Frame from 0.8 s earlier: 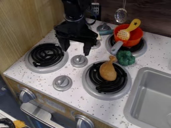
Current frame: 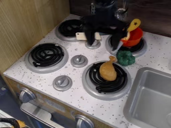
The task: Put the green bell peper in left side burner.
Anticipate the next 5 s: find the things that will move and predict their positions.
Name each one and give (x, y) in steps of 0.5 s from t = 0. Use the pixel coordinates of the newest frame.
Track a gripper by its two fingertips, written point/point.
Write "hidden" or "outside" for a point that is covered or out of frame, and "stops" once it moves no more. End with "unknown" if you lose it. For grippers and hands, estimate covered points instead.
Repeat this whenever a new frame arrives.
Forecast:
green toy bell pepper: (126, 58) (126, 58) (126, 58) (126, 58) (126, 58) (127, 58) (131, 61) (135, 60) (139, 60) (139, 54) (137, 42)
black robot gripper: (91, 45)/(114, 49) (103, 47)/(125, 52) (115, 50)/(136, 54) (124, 51)/(143, 56) (123, 53)/(143, 58) (124, 56)/(145, 61) (128, 58)/(143, 62) (130, 59)/(141, 62) (134, 60)/(145, 63) (136, 56)/(147, 58) (136, 46)/(147, 47)

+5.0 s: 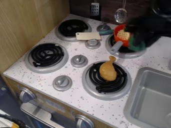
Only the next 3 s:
green toy bell pepper: (137, 42) (109, 43) (80, 44) (65, 56) (61, 65) (60, 67) (60, 66)
black robot gripper: (136, 46)/(147, 47) (106, 45)/(116, 47) (75, 45)/(85, 47) (60, 58)/(70, 59) (56, 67)/(65, 68) (49, 71)/(65, 72) (45, 67)/(67, 68)

